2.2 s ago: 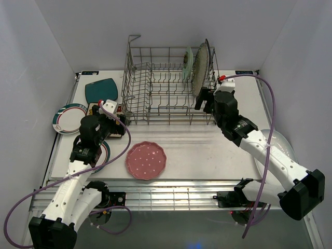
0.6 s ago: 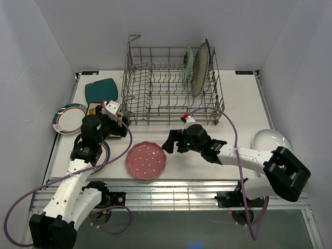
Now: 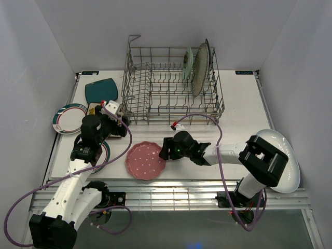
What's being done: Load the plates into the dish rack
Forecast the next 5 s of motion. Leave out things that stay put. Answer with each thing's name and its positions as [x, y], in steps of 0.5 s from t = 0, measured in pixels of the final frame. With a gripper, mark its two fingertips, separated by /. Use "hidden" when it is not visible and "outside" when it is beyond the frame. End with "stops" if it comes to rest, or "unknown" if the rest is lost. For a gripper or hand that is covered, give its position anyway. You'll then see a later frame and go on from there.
pink polka-dot plate: [146, 160] [146, 160] [146, 160] [146, 160] [146, 161] [145, 162] [148, 161] [153, 158] [157, 150] [159, 139] [161, 128]
robot's right gripper: [159, 154]/[168, 153] [158, 152]/[164, 151] [155, 151]/[163, 149] [152, 151]/[165, 147] [159, 152]/[161, 151] [160, 152]/[160, 151] [162, 149]/[162, 149] [166, 145]/[166, 144] [173, 137]/[173, 137] [175, 127]/[176, 127] [175, 114]/[175, 114]

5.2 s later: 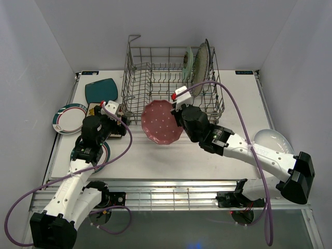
pink polka-dot plate: [162, 122] [163, 102] [164, 84] [173, 66] [181, 54] [185, 55] [188, 56] [187, 57] [185, 57] [184, 56] [183, 54]
robot's right gripper: [177, 106]/[177, 106] [179, 88]/[179, 88] [184, 72]/[185, 72] [186, 53]/[186, 53] [188, 45]/[188, 45] [196, 44]/[196, 44] [195, 47]/[195, 47] [192, 52]/[192, 52] [192, 51]/[192, 51] [192, 49]/[192, 49] [188, 47]/[188, 47]

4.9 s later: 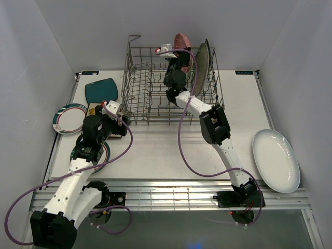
pink polka-dot plate: [183, 54] [181, 54] [179, 55] [176, 56] [175, 53] [179, 57] [182, 61] [188, 62] [194, 61] [197, 60] [187, 64]
robot's left gripper: [112, 113]/[128, 120] [112, 114]/[129, 121] [113, 114]/[129, 121] [112, 111]/[129, 118] [118, 86]/[134, 96] [149, 80]/[162, 95] [167, 76]/[179, 91] [180, 72]/[191, 89] [189, 67]/[199, 83] [195, 66]/[203, 82] [181, 75]/[192, 91]
robot's right gripper: [189, 47]/[189, 47] [186, 48]/[186, 48] [187, 49]/[187, 49] [185, 47]/[185, 47] [188, 40]/[188, 40] [190, 48]/[190, 48] [196, 50]/[196, 50] [201, 50]/[201, 50] [208, 48]/[208, 48] [213, 45]/[213, 45] [202, 48]/[202, 48]

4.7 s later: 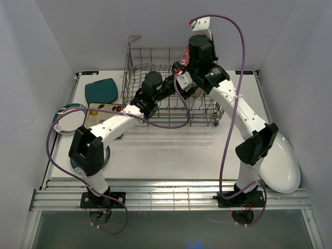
pink polka-dot plate: [197, 61] [183, 65] [177, 68] [176, 70] [175, 71] [176, 70] [176, 69] [177, 71] [178, 74] [171, 88] [162, 105]
robot's left gripper: [192, 68]/[201, 85] [177, 76]/[189, 92] [166, 85]/[179, 100] [169, 84]/[181, 100] [173, 82]/[182, 94] [178, 87]/[180, 91] [180, 90]/[181, 91] [182, 89]/[183, 90] [180, 88]/[181, 89] [177, 88]/[178, 89] [174, 75]/[174, 75]
robot's right gripper: [212, 46]/[212, 46] [199, 49]/[199, 49] [192, 51]/[192, 51] [190, 54]/[190, 54] [189, 57]/[189, 57] [189, 55]/[189, 55] [189, 54]/[189, 54] [190, 54]/[190, 54] [190, 54]/[191, 54] [187, 50]/[191, 50] [190, 50]/[194, 49]

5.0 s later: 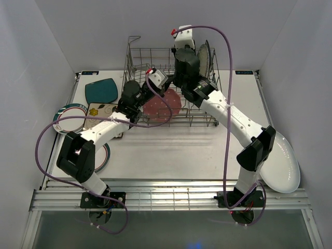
pink polka-dot plate: [162, 105] [161, 108] [161, 108] [161, 108] [161, 108] [161, 108] [161, 108] [162, 106] [164, 101] [165, 94] [172, 85]
robot's left gripper: [174, 75]/[175, 76] [151, 59]/[159, 66] [146, 68]/[160, 79] [145, 76]/[159, 85] [144, 80]/[158, 89] [143, 81]/[157, 90] [143, 83]/[157, 91] stops
robot's right gripper: [190, 49]/[193, 49] [191, 65]/[198, 64] [183, 82]/[192, 79] [175, 92]/[181, 89] [172, 91]/[178, 86] [169, 94]/[175, 90] [168, 96]/[171, 93] [170, 95]/[171, 94] [173, 91]/[174, 90] [177, 83]/[178, 83] [185, 68]/[186, 68]

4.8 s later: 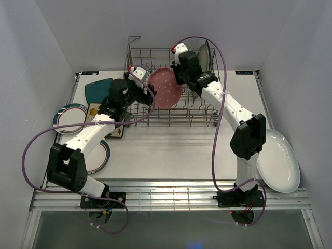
pink polka-dot plate: [165, 88] [181, 79] [187, 73] [192, 77] [193, 82] [191, 89] [190, 92] stops
robot's left gripper: [142, 84]/[156, 92] [141, 84]/[156, 91] [141, 84]/[156, 91] [141, 84]/[155, 92] [141, 83]/[155, 91] [141, 84]/[156, 92] [141, 84]/[156, 92] [136, 83]/[151, 89] [125, 82]/[141, 85] [120, 80]/[137, 82] [118, 78]/[135, 80]
robot's right gripper: [178, 75]/[179, 75] [192, 68]/[194, 68] [191, 63]/[192, 63] [197, 65]/[197, 64] [195, 68]/[196, 68] [191, 79]/[192, 79] [192, 83]/[192, 82] [190, 84]/[191, 83] [189, 85]/[193, 83] [191, 86]/[200, 82] [194, 86]/[211, 82]

